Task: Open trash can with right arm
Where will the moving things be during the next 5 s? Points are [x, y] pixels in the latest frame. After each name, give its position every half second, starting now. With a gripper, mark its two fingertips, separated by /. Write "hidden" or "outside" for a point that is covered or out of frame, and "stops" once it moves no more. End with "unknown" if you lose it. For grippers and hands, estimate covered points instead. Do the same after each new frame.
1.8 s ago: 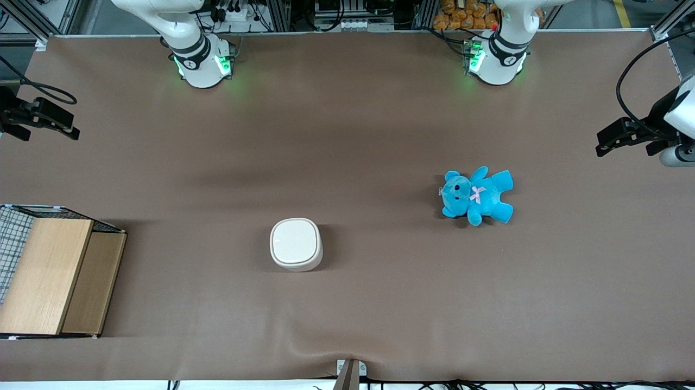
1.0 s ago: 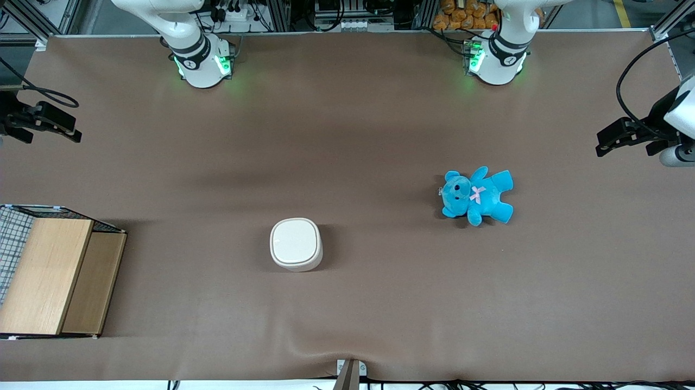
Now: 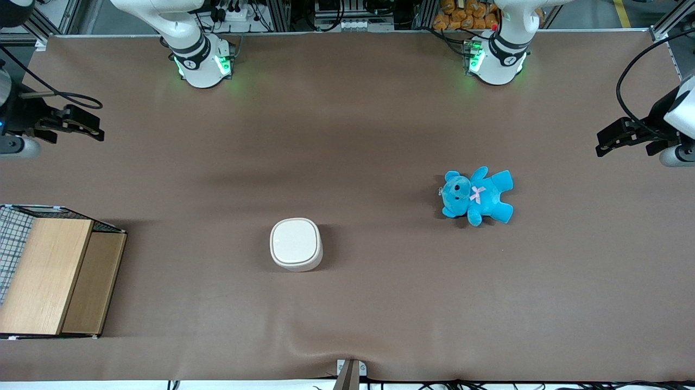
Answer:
gripper: [60, 140]/[103, 137] [103, 155]/[130, 152] [161, 181]/[167, 180] [219, 205]/[219, 204] [260, 223]/[260, 223] [274, 241]/[274, 241] [274, 245]/[274, 244] [278, 246]/[278, 246] stops

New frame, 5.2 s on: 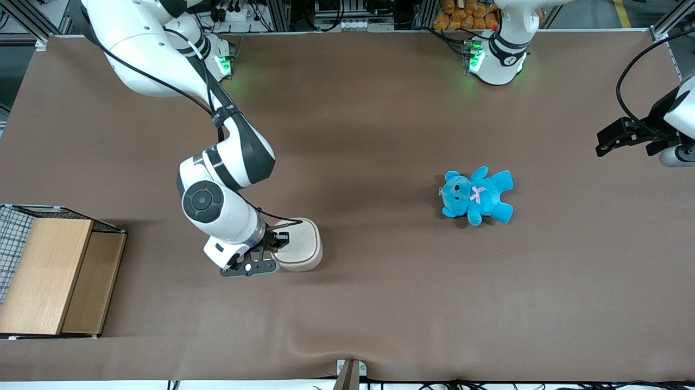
gripper: [275, 249]/[275, 249] [287, 240]/[287, 240] [303, 218]/[303, 218] [285, 196]/[302, 197] [223, 184]/[257, 189] [172, 182]/[208, 185] [142, 174]/[182, 175] [71, 141]/[117, 138] [54, 113]/[101, 110] [35, 122]/[81, 121] [38, 138]/[84, 137]

